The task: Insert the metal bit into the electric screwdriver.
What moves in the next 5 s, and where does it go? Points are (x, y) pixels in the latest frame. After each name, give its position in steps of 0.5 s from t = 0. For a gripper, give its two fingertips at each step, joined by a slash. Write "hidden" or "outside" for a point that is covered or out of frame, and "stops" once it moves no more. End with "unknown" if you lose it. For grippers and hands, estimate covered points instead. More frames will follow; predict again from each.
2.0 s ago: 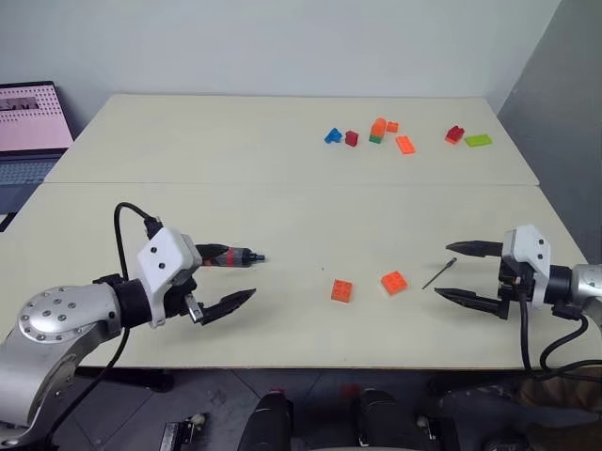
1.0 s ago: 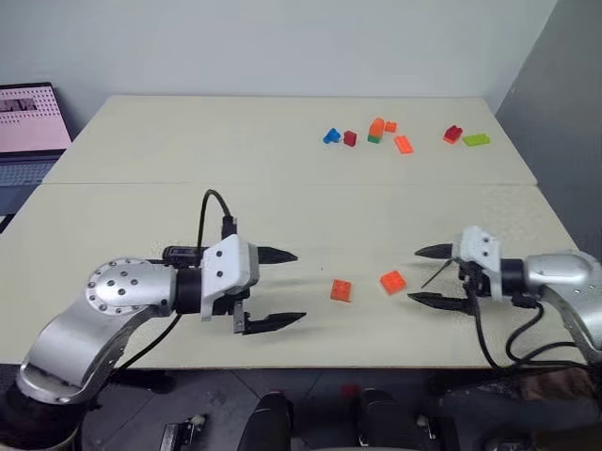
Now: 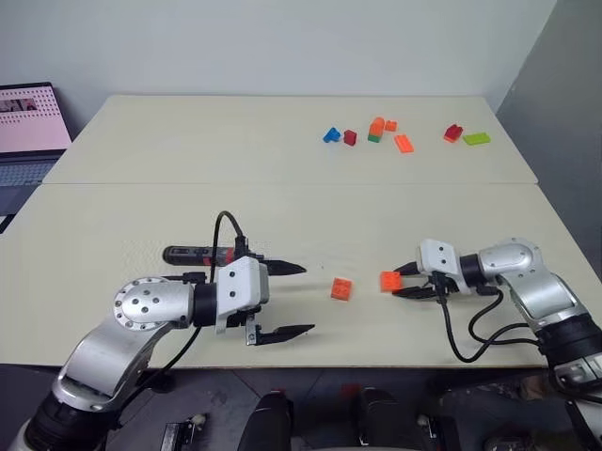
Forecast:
orange and white brick: (390, 282) (461, 225) (498, 223) (491, 214) (495, 219) stops
orange square brick: (341, 290) (341, 290) (341, 290) (341, 290) (341, 290) (368, 272) (412, 241) (497, 239) (501, 248) hidden (501, 248)
left gripper: (307, 271)/(315, 325) (329, 232)/(349, 283) (348, 230)/(366, 283) (319, 244)/(335, 295) (286, 282)/(293, 335) (297, 273)/(307, 327) (326, 245)/(342, 299) (347, 241)/(362, 295) (314, 231)/(327, 282) (260, 220)/(270, 267) (239, 233)/(244, 276)
right gripper: (392, 272)/(391, 292) (465, 222)/(452, 236) (510, 221)/(491, 231) (498, 221)/(469, 234) (371, 265)/(359, 302) (369, 259)/(358, 290) (417, 233)/(402, 246) (503, 233)/(484, 238) (473, 235)/(452, 254) (411, 243)/(391, 283) (371, 263)/(358, 309)

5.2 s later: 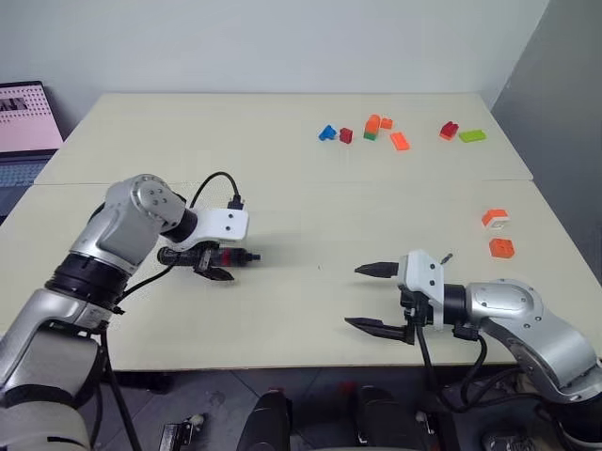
black and red electric screwdriver: (210, 256) (210, 256) (210, 256) (256, 233) (286, 227) (309, 227) (306, 231) stops
thin metal bit: (438, 271) (438, 271) (438, 271) hidden hidden (438, 271) (438, 271) (438, 271) (437, 270) (412, 231) (370, 161)
left gripper: (230, 239)/(234, 279) (233, 242)/(237, 276) (235, 246)/(239, 272) (281, 215)/(288, 228) (299, 202)/(312, 213) (307, 195)/(326, 208) (299, 203)/(320, 214) (303, 203)/(323, 214) (300, 204)/(320, 215) stops
right gripper: (355, 271)/(344, 319) (351, 272)/(342, 322) (350, 273)/(340, 324) (369, 250)/(356, 297) (381, 232)/(365, 279) (388, 216)/(372, 266) (423, 228)/(424, 274) (424, 246)/(447, 278) (433, 259)/(443, 271) (414, 229)/(417, 233) (370, 167)/(370, 173)

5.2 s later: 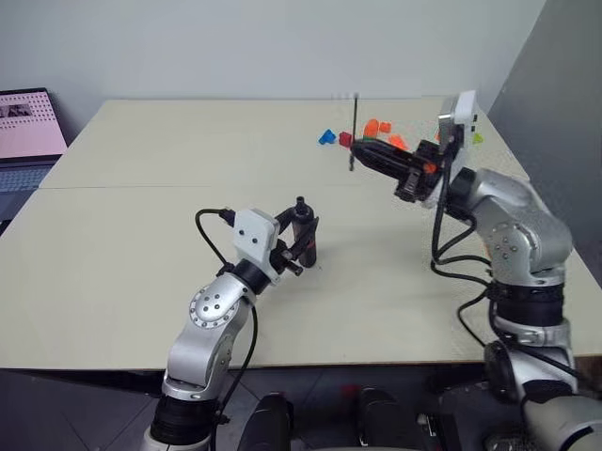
thin metal bit: (354, 133) (324, 141) (306, 157) (300, 164) (298, 164) (299, 164) (301, 167) (303, 174) (300, 174) (300, 173) (307, 169)
right gripper: (353, 143)/(351, 148) (323, 151)/(321, 156) (305, 166)/(303, 171) (300, 173)/(298, 178) (298, 174)/(297, 178) (299, 174)/(297, 179) (301, 175)/(299, 180) (302, 179)/(300, 183) (300, 180)/(298, 185) (305, 181)/(302, 188) (330, 178)/(319, 198)

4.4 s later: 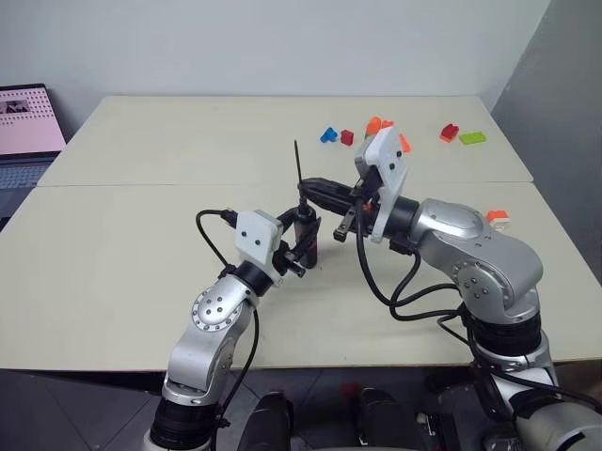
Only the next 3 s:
black and red electric screwdriver: (305, 233) (303, 228) (302, 223) (284, 208) (285, 226) (296, 224) (283, 231)
thin metal bit: (299, 174) (306, 170) (312, 166) (319, 156) (349, 232) (357, 237) (344, 247)
left gripper: (300, 207)/(321, 217) (300, 202)/(320, 214) (300, 198)/(320, 211) (291, 183)/(306, 198) (294, 216)/(293, 241) (317, 201)/(325, 251) (261, 191)/(266, 234)
right gripper: (300, 181)/(298, 186) (325, 178)/(316, 196) (350, 175)/(333, 206) (381, 179)/(361, 222) (421, 206)/(409, 256) (417, 219)/(405, 270) (421, 217)/(410, 266)

